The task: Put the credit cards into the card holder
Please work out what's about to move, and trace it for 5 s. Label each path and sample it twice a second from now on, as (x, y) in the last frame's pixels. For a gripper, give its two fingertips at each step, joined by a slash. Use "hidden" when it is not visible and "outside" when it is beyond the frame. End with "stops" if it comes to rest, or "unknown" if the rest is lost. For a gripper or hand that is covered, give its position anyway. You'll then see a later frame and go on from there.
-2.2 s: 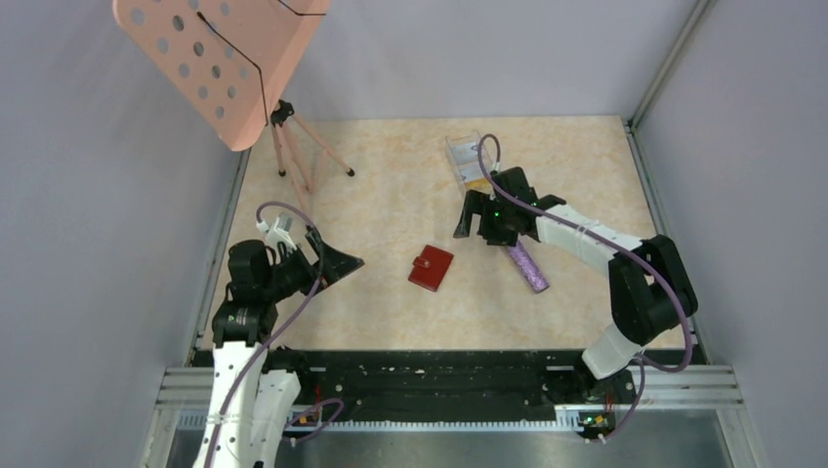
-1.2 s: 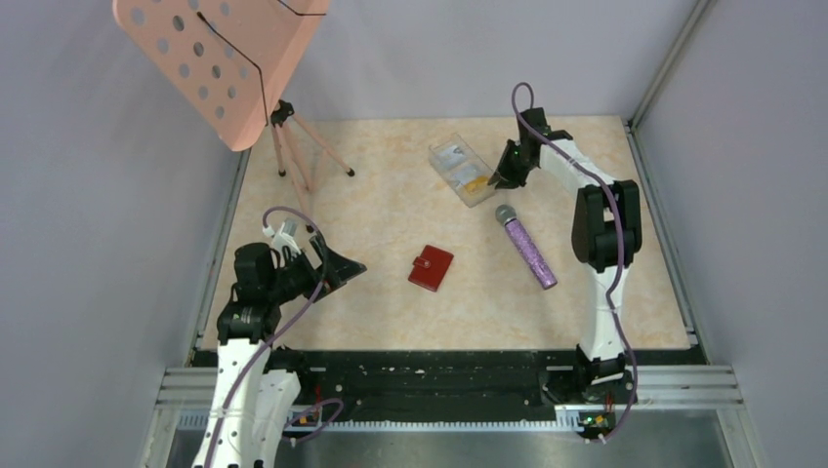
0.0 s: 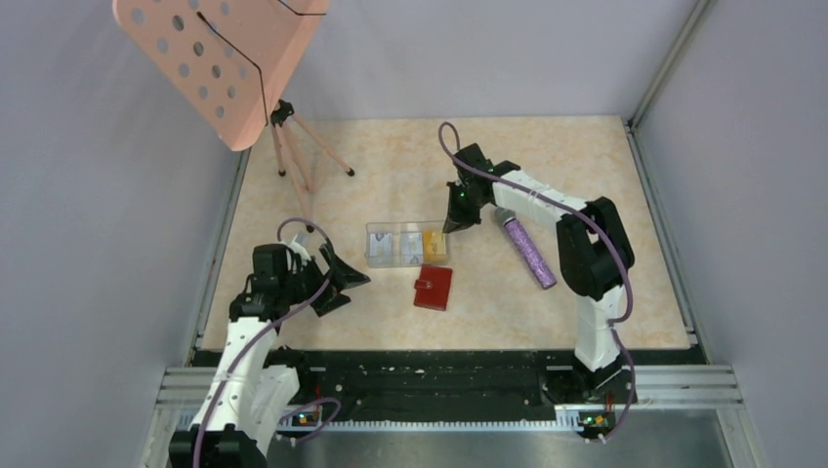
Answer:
red card holder: (433, 287) (435, 295) (435, 295) (438, 297) (448, 304) (462, 300) (471, 303) (469, 306) (465, 312) (461, 333) (460, 336)
robot's left gripper: (350, 298)/(367, 279) (380, 309)/(400, 296) (403, 311)/(418, 306) (425, 303)/(437, 300) (425, 305)/(445, 302) (428, 317)/(443, 313) (451, 326)/(461, 325) (468, 323)/(471, 323) (462, 327)/(462, 327) (456, 350)/(456, 350) (456, 353)/(457, 353)
robot's right gripper: (445, 232)/(445, 232) (436, 238)/(456, 241) (453, 290)/(471, 296) (440, 289)/(447, 294) (447, 303)/(447, 304) (465, 296)/(465, 296) (469, 301)/(469, 301) (469, 304)/(469, 304) (472, 307)/(479, 316) (467, 311)/(470, 315) (465, 315)/(467, 319)

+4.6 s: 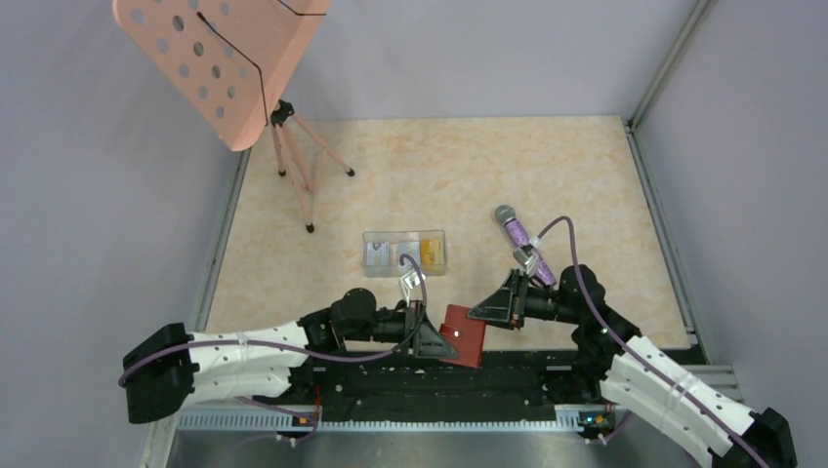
red card holder: (462, 336) (460, 336) (460, 337) (464, 340) (469, 344) (473, 346) stops
robot's left gripper: (457, 353)/(457, 353) (455, 353)/(455, 353) (456, 352)/(456, 352) (444, 327)/(461, 328) (438, 328)/(464, 336) (449, 338)/(470, 346) (463, 341)/(467, 342) (418, 342)/(431, 343) (421, 339)/(443, 340) (449, 338)/(462, 340) (452, 345)/(454, 345)
robot's right gripper: (467, 313)/(468, 315) (466, 315)/(467, 319) (466, 319)/(466, 321) (470, 326)/(470, 326) (476, 332)/(477, 332) (477, 333)/(477, 333) stops

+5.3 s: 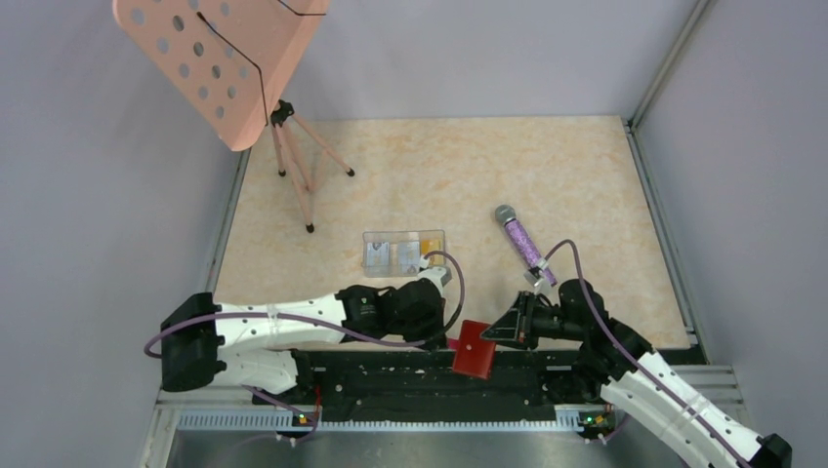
red card holder: (474, 349) (456, 325) (448, 328) (450, 339) (450, 345) (447, 348) (442, 350) (439, 356) (431, 349) (423, 343) (433, 347)
robot's left gripper: (445, 343)/(445, 343) (426, 307)/(426, 307) (425, 319)/(425, 319) (432, 334)/(432, 334) (433, 326)/(433, 326) (419, 322)/(419, 322) (422, 326)/(422, 326) (417, 315)/(417, 315) (424, 302)/(424, 302) (434, 302)/(434, 302) (442, 305)/(442, 305)
robot's right gripper: (480, 335)/(482, 337) (477, 302)/(493, 300) (464, 291)/(477, 279) (454, 284)/(460, 267) (436, 322)/(435, 305) (449, 326)/(449, 306) (432, 313)/(433, 292) (445, 333)/(440, 313) (436, 344)/(437, 330) (438, 324)/(445, 314) (445, 331)/(453, 314)

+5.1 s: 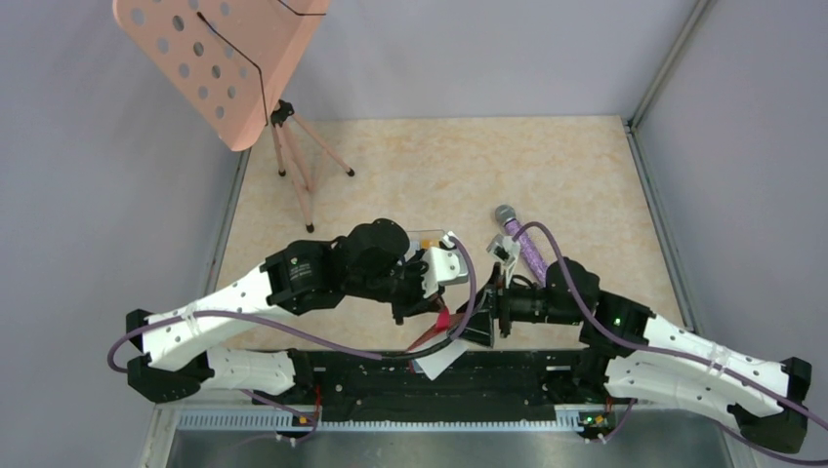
red card holder: (436, 348) (452, 348) (460, 348) (448, 346) (430, 333) (433, 327) (442, 315) (442, 315) (442, 321) stops
robot's left gripper: (443, 306)/(443, 306) (442, 312)/(442, 312) (446, 316)/(446, 316) (440, 301)/(440, 301) (442, 299)/(442, 299) (438, 290)/(454, 316) (398, 285)/(430, 289) (384, 306)/(410, 304) (398, 321)/(417, 321) (405, 317)/(423, 316) (402, 315)/(421, 315)
robot's right gripper: (447, 330)/(455, 312) (459, 323)/(468, 302) (451, 323)/(459, 300) (448, 340)/(451, 323) (448, 325)/(452, 318) (454, 314)/(454, 314) (466, 293)/(466, 293) (464, 307)/(464, 307) stops

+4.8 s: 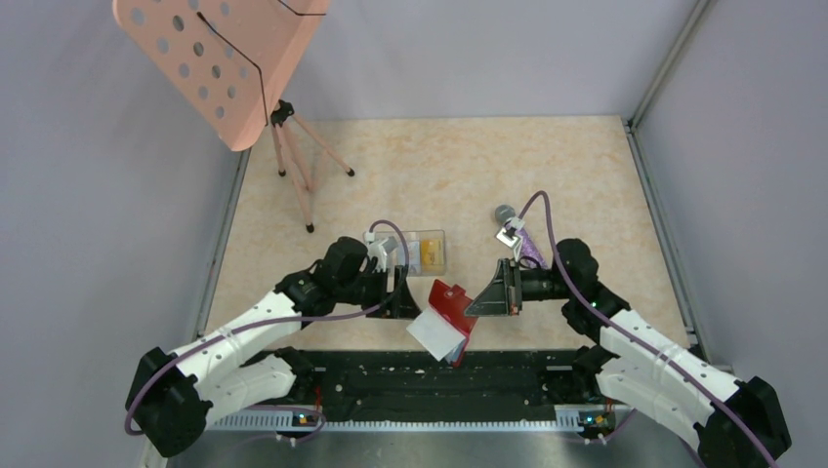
red card holder: (444, 322) (446, 324) (449, 326) (449, 329) (445, 332) (434, 335) (425, 346) (426, 342) (432, 330) (444, 313) (453, 311)
robot's left gripper: (403, 315)/(422, 315) (411, 321)/(425, 322) (420, 315)/(433, 319) (438, 307)/(445, 312) (441, 314)/(442, 316) (435, 317)/(435, 317) (429, 330)/(429, 330) (431, 335)/(431, 335) (410, 294)/(427, 303) (402, 284)/(422, 292) (404, 286)/(423, 294)
robot's right gripper: (463, 310)/(463, 310) (463, 312)/(463, 312) (465, 315)/(465, 315) (467, 317)/(467, 317) (467, 316)/(467, 316) (465, 310)/(466, 310) (457, 319)/(464, 311) (438, 345)/(439, 344) (440, 327)/(440, 327) (454, 311)/(455, 311) (467, 312)/(469, 312)

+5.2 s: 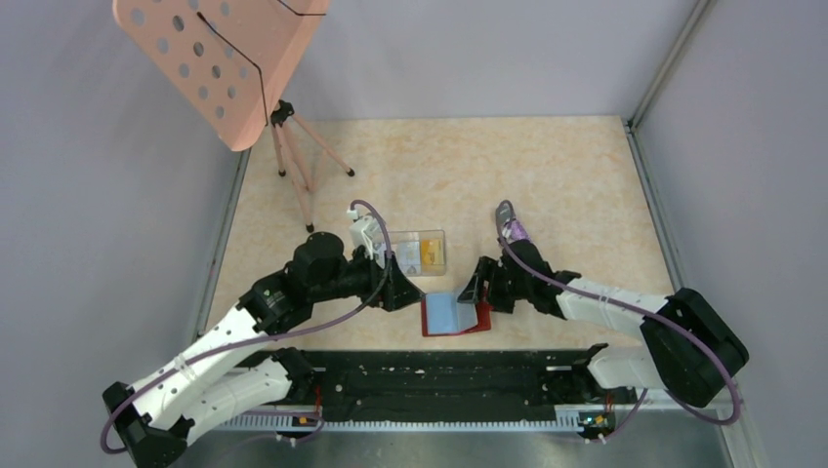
robot's left gripper: (404, 287)/(424, 294) (400, 289)/(424, 293) (399, 289)/(426, 290) (405, 309)/(430, 308) (407, 313)/(432, 311) (394, 303)/(422, 302) (383, 281)/(414, 279) (392, 255)/(414, 251) (402, 263)/(418, 260) (417, 262)/(422, 261) (421, 258)/(421, 258)
robot's right gripper: (460, 298)/(479, 305) (478, 293)/(498, 296) (457, 304)/(457, 304) (461, 317)/(461, 317) (456, 318)/(456, 318) (467, 314)/(472, 315) (457, 296)/(470, 297) (440, 266)/(462, 271) (437, 260)/(450, 263) stops

